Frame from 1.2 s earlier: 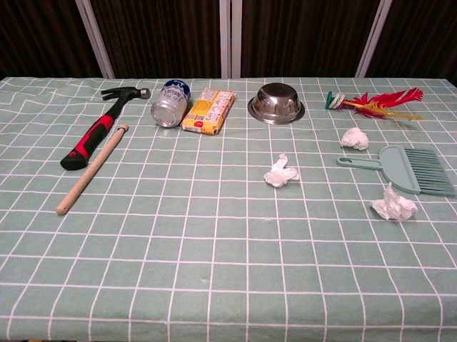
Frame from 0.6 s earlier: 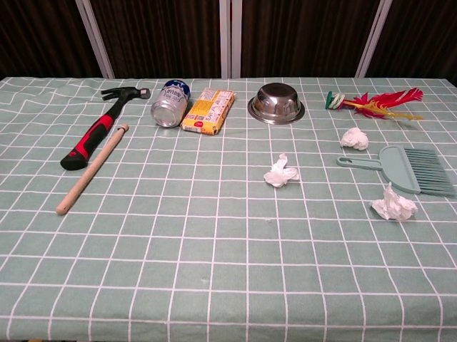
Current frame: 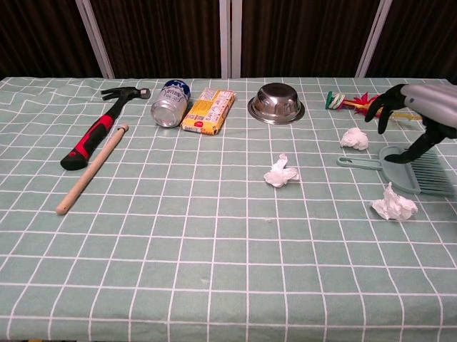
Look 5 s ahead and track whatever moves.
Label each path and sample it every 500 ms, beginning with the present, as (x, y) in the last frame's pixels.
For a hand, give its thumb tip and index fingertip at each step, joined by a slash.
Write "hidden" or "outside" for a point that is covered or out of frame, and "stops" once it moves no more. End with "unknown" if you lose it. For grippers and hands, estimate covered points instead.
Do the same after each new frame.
teal hand brush: (402, 170) (402, 170) (402, 170) (402, 172) (409, 131) (358, 123) (297, 132) (289, 123) (370, 141) (401, 171) (347, 168)
small crumpled white paper ball: (354, 139) (354, 139) (354, 139) (354, 139) (354, 139) (342, 142) (295, 152) (264, 159) stops
crumpled white paper wad: (281, 172) (281, 172) (281, 172) (281, 172) (281, 172) (281, 172) (278, 172) (274, 173) (273, 175) (273, 175) (270, 176)
large crumpled white paper wad: (393, 204) (393, 204) (393, 204) (393, 204) (393, 204) (393, 204) (393, 204) (393, 204) (394, 204) (389, 204) (346, 195)
five-fingered robot hand: (386, 158)/(366, 120) (364, 167)/(353, 143) (360, 172)/(352, 153) (360, 168)/(352, 152) (373, 119)/(367, 104) (331, 102)/(325, 88) (272, 107)/(265, 94) (269, 93)/(261, 78) (350, 107)/(342, 90) (380, 137)/(375, 122) (324, 137)/(321, 123)

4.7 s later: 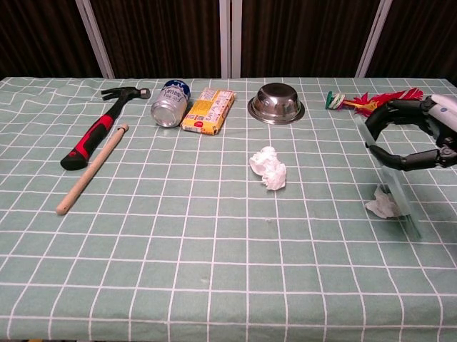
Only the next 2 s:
teal hand brush: (390, 181) (318, 160) (277, 144) (362, 143) (389, 160)
crumpled white paper wad: (273, 175) (267, 177) (261, 178) stops
large crumpled white paper wad: (386, 204) (320, 190) (278, 181) stops
five-fingered robot hand: (370, 148)/(366, 133) (294, 131)/(290, 116) (251, 118)/(247, 103) (328, 129)/(319, 113) (363, 149)/(339, 129)

